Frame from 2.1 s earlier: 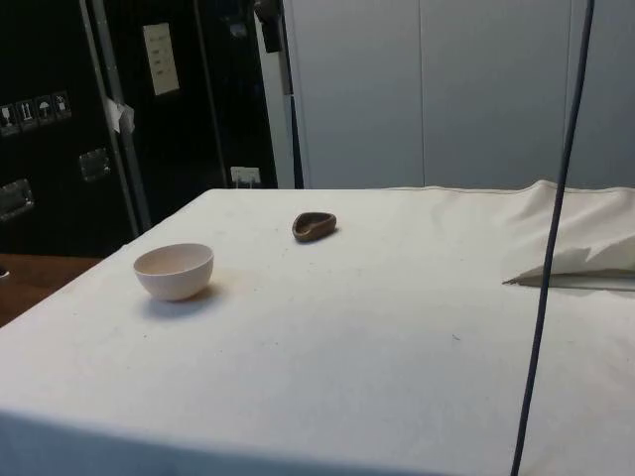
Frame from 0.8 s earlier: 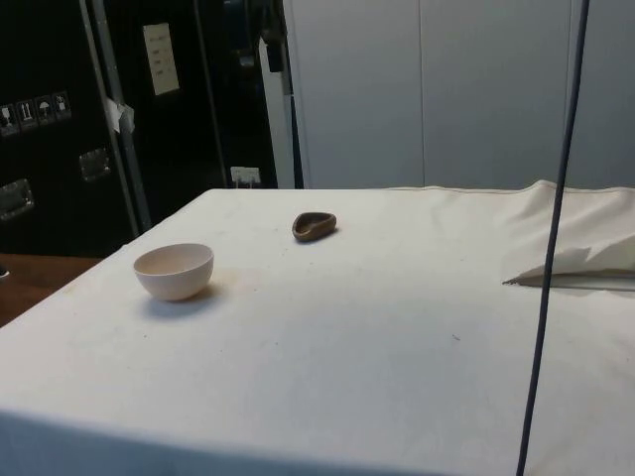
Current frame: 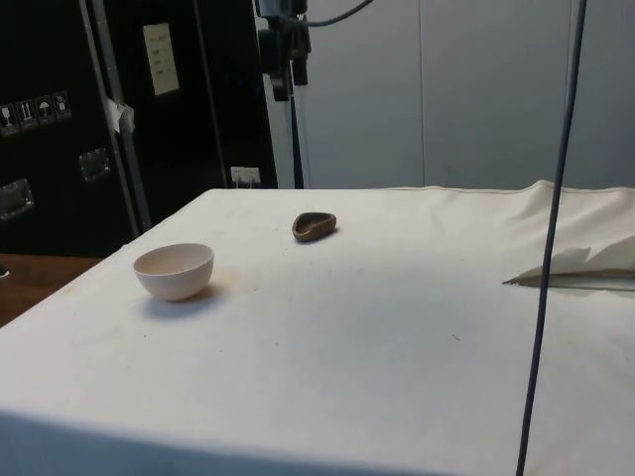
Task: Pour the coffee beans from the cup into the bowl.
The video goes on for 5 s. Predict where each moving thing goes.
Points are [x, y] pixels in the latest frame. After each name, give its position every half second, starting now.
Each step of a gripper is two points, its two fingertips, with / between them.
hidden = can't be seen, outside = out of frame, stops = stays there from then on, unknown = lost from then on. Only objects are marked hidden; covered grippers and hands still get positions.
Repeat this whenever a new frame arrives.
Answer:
black two-finger gripper: [282, 99]/[301, 84] [293, 117]/[311, 99] [303, 136]/[320, 116] [310, 148]/[326, 130] [314, 165]/[330, 148] [316, 183]/[333, 166] [315, 195]/[332, 179] [314, 205]/[330, 192] [313, 213]/[329, 198] [314, 217]/[331, 203] [314, 219]/[331, 205]

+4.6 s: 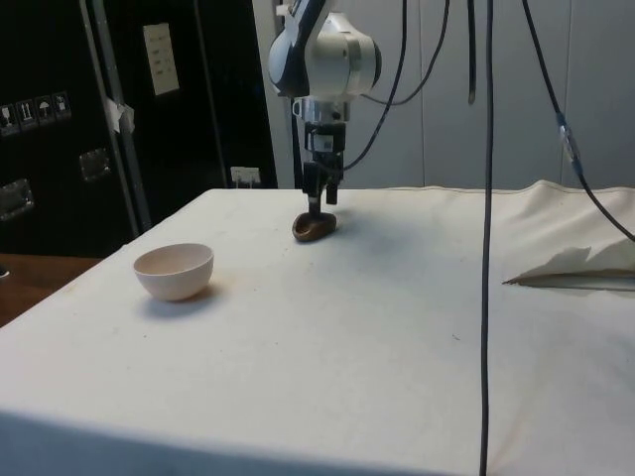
small brown cup: [315, 227] [315, 227] [316, 225] [317, 222] [314, 217] [304, 200] [290, 180] [277, 162] [264, 151] [253, 150] [244, 151]
black two-finger gripper: [315, 218]/[331, 203] [314, 220]/[331, 206] [317, 218]/[327, 208] [320, 215]/[323, 211] [317, 210]/[320, 206] [307, 195]/[310, 191] [295, 176]/[298, 172] [283, 158]/[286, 155] [270, 146]/[273, 143] [260, 144]/[264, 141] [252, 144]/[255, 141]

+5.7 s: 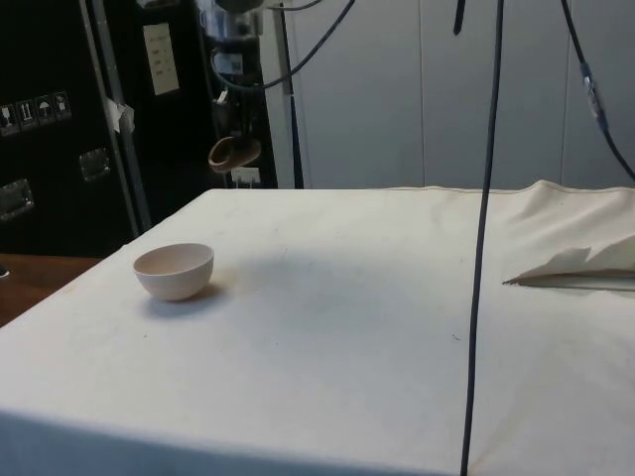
small brown cup: [234, 155] [226, 159] [217, 162] [209, 166] [205, 166] [199, 168] [189, 175] [182, 179] [180, 178] [175, 176] [165, 178]
black two-finger gripper: [241, 148]/[245, 145] [232, 152]/[236, 148] [223, 156]/[227, 152] [215, 159]/[219, 155] [211, 159]/[215, 155] [204, 161]/[208, 157] [192, 167]/[195, 162] [183, 170]/[186, 164] [179, 169]/[182, 163] [174, 168]/[177, 162] [163, 170]/[166, 164]

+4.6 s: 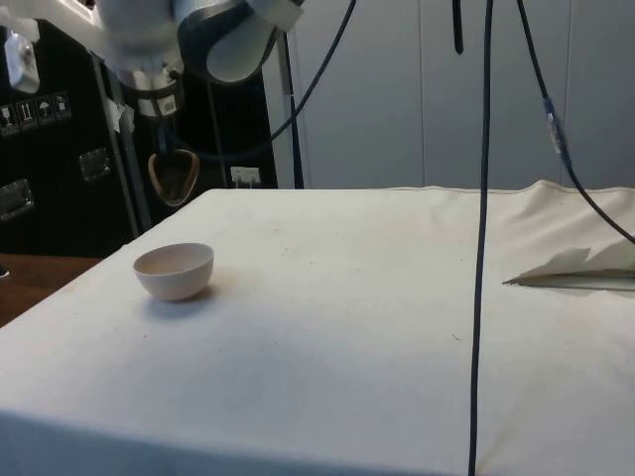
small brown cup: [174, 176] [163, 178] [157, 182] [158, 185] [156, 183] [155, 183] [157, 180] [159, 176] [160, 175] hidden hidden
black two-finger gripper: [173, 168]/[176, 162] [161, 171]/[164, 165] [155, 176]/[158, 169] [156, 180]/[159, 174] [155, 178]/[158, 172] [155, 178]/[158, 171] [156, 176]/[159, 169] [158, 173]/[160, 166] [161, 170]/[162, 164] [165, 168]/[167, 161] [168, 166]/[170, 159]

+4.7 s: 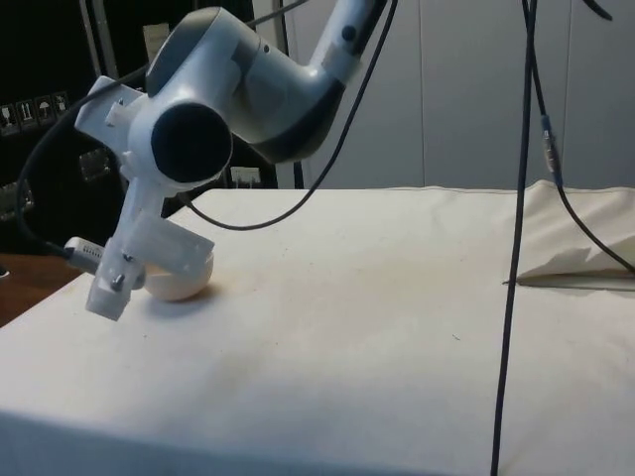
black two-finger gripper: [167, 167]/[169, 160] [169, 166]/[171, 159] [171, 165]/[173, 158] [174, 164]/[175, 157] [176, 164]/[177, 157] [179, 164]/[180, 157] [189, 165]/[190, 158] [204, 168]/[205, 161] [220, 170]/[221, 163] [238, 169]/[239, 162] [253, 164]/[254, 157]

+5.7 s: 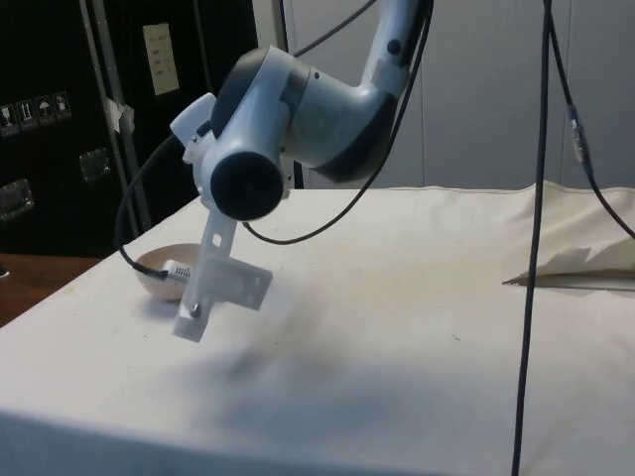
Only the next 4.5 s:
black two-finger gripper: [265, 157]/[266, 150] [278, 148]/[279, 141] [290, 140]/[291, 133] [298, 135]/[299, 128] [305, 132]/[306, 125] [309, 135]/[310, 129] [310, 143]/[312, 137] [312, 151]/[315, 145] [315, 156]/[318, 150] [318, 160]/[322, 155]

